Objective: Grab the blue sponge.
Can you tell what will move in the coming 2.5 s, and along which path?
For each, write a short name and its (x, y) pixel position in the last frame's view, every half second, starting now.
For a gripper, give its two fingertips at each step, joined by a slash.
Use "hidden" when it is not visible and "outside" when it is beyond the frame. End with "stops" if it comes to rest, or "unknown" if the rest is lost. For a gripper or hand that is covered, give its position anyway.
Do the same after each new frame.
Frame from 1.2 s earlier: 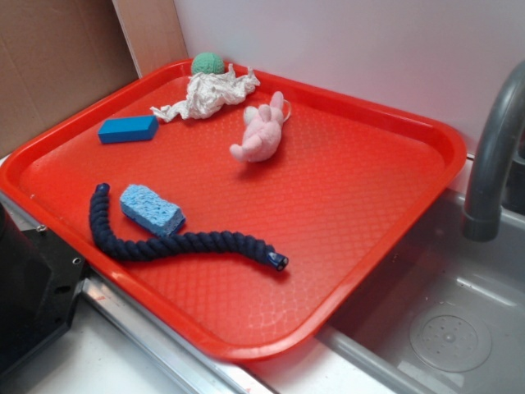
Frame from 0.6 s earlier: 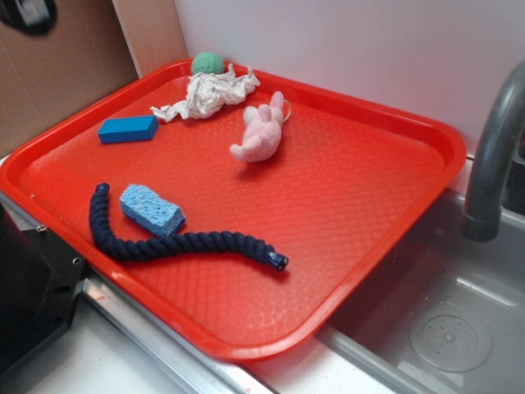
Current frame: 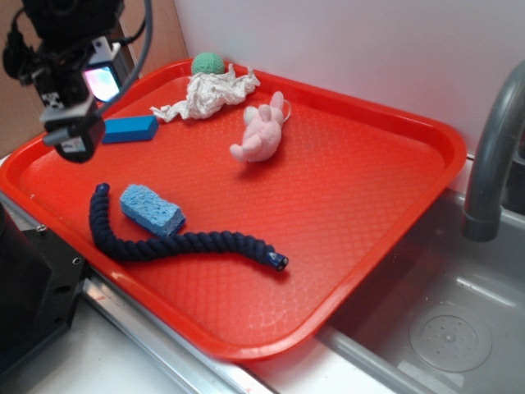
blue sponge: (153, 210) (150, 204) (137, 172) (124, 140) (111, 108) (70, 32)
robot's right gripper: (130, 104)/(112, 149) (156, 158)/(133, 205) (167, 197)/(146, 238) (169, 203)/(156, 233) (115, 111)/(121, 133) (63, 28)/(94, 34)

